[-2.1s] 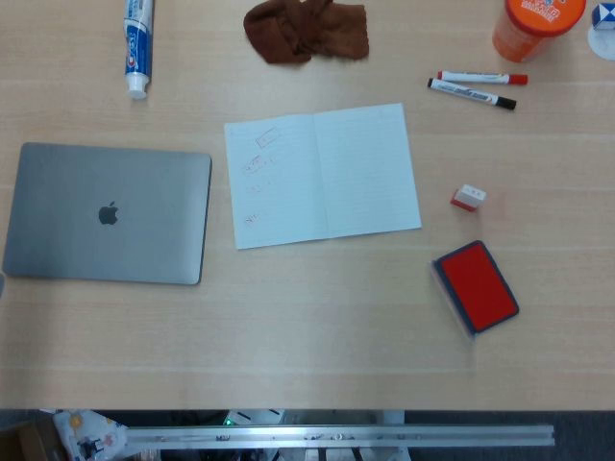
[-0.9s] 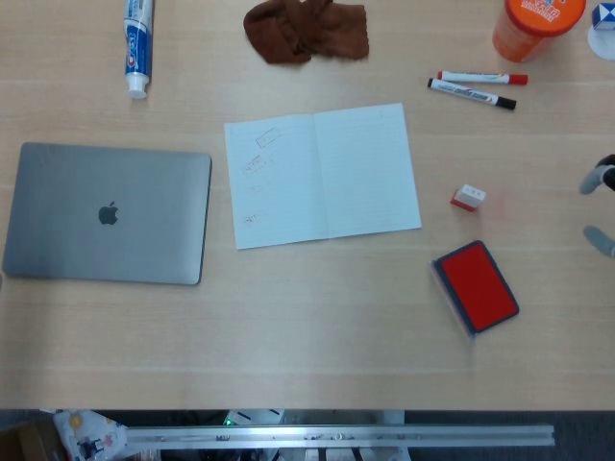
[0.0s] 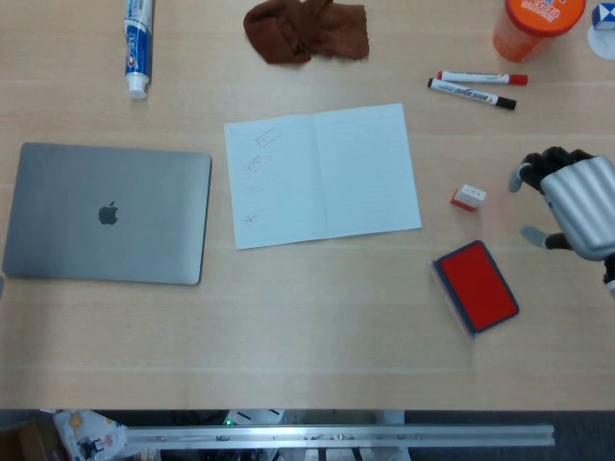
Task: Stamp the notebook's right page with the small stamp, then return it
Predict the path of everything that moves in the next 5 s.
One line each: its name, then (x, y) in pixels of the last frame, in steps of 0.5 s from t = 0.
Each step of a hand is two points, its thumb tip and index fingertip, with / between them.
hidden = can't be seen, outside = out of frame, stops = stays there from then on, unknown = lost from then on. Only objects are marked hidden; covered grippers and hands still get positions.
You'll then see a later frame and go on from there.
small white and red stamp: (468, 198) (468, 198) (468, 198) (468, 197) (469, 196) (469, 195) (467, 192) (465, 188) (465, 188) stops
five-fingered robot hand: (524, 230)/(513, 189) (502, 210)/(488, 170) (483, 207)/(472, 170) (480, 208)/(470, 170) (486, 202)/(477, 165) (488, 200)/(479, 162) (482, 199)/(472, 162) (479, 195)/(471, 160) (473, 193)/(465, 166) (469, 194)/(463, 172) (468, 192)/(463, 173)

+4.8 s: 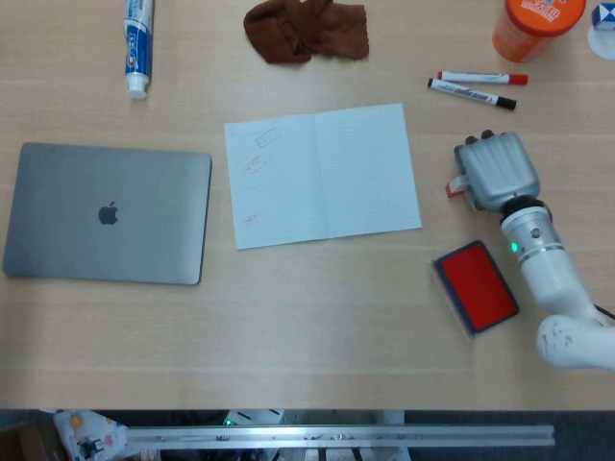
small white and red stamp: (462, 185) (460, 184) (442, 189) (415, 197) (402, 205) (395, 207) (396, 205) (397, 205) (405, 191) (405, 181) (396, 178)
five-fingered robot hand: (468, 193)/(463, 173) (467, 190)/(462, 172) (452, 193)/(445, 177) (424, 200)/(414, 184) (409, 206)/(400, 191) (403, 209)/(393, 194) (404, 207)/(395, 192) (405, 207)/(395, 192) (414, 194)/(405, 178) (414, 183)/(406, 167) (404, 179)/(395, 165)

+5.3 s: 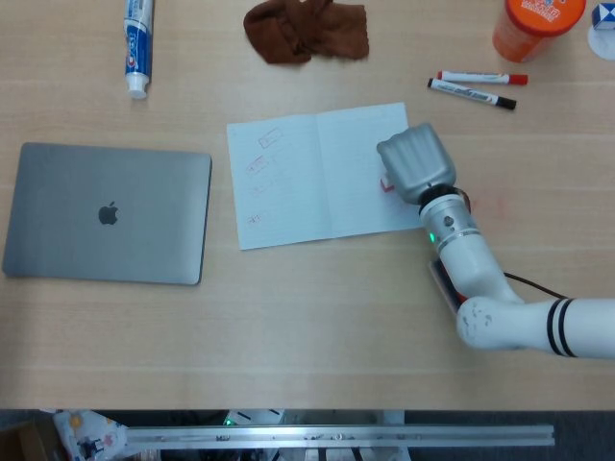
small white and red stamp: (391, 181) (389, 181) (386, 183) (386, 183) (393, 168) (395, 153) (390, 154) (387, 157) (386, 157) (386, 155) (400, 149)
open lined notebook: (324, 176) (324, 176) (322, 176) (320, 176) (319, 176) (319, 176) (318, 176) (317, 177) (316, 178) (315, 178) (310, 181)
five-fingered robot hand: (399, 181)/(389, 167) (397, 181)/(388, 168) (394, 184)/(385, 170) (394, 183)/(384, 170) (401, 168)/(392, 153) (403, 154)/(394, 139) (397, 155)/(386, 141) (394, 158)/(383, 144) (393, 158)/(383, 144) (393, 156)/(383, 142) (409, 151)/(400, 135)

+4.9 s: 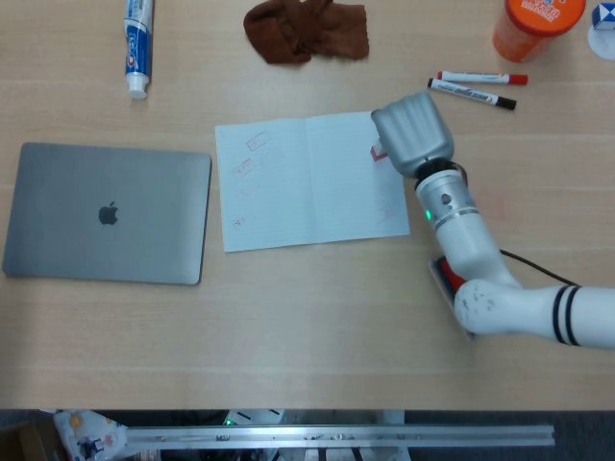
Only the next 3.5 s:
small white and red stamp: (382, 149) (458, 152) (487, 170) (480, 184) stops
five-fingered robot hand: (392, 151)/(382, 135) (469, 154)/(461, 138) (497, 172)/(490, 156) (489, 187)/(481, 170) (488, 190)/(479, 170) (487, 189)/(478, 167) (487, 187)/(478, 161) (514, 176)/(505, 147)

